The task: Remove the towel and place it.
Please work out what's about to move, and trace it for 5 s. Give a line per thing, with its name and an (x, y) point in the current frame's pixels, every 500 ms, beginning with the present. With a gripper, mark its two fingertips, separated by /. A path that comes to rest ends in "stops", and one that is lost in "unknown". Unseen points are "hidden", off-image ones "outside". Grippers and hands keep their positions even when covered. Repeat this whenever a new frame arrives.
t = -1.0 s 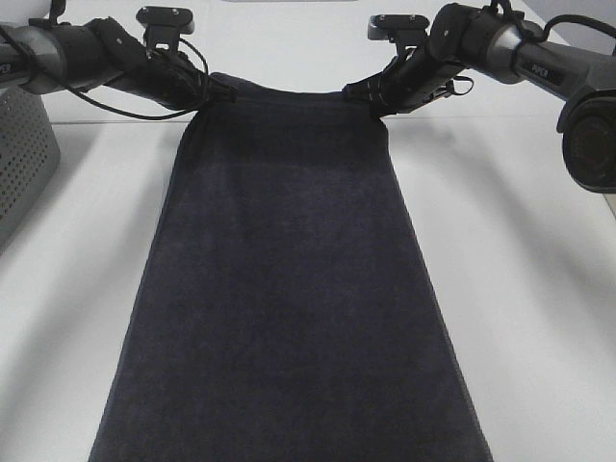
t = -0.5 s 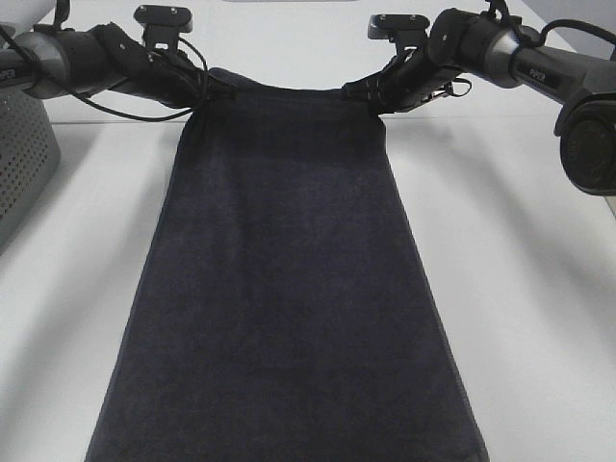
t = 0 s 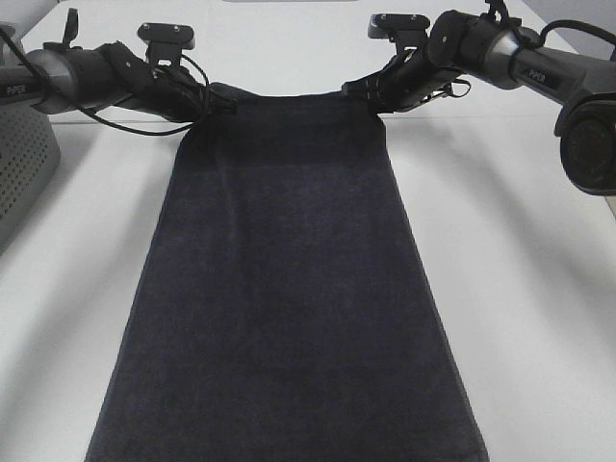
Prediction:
left gripper: (236, 104)/(234, 112) (236, 104)/(234, 112) (229, 100)/(226, 109) (229, 103)/(223, 121) (222, 91)/(214, 111) (217, 103)/(210, 120) (212, 115)/(207, 130) (204, 119)/(200, 132) (191, 106)/(184, 118) (173, 84)/(157, 93) (138, 26)/(85, 26)
right gripper: (343, 88)/(346, 95) (341, 98)/(345, 106) (342, 101)/(349, 113) (345, 104)/(363, 123) (366, 90)/(404, 89) (366, 99)/(405, 98) (366, 109)/(406, 107) (367, 115)/(407, 113) (367, 115)/(407, 113) (374, 102)/(416, 100) (411, 36)/(458, 38)

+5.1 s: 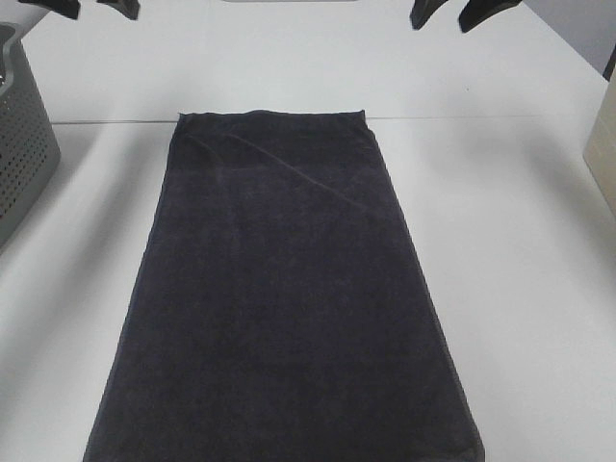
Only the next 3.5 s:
right gripper: (416, 28)/(464, 30) (482, 19)/(541, 26) (540, 11)/(607, 23) outside outside outside outside outside

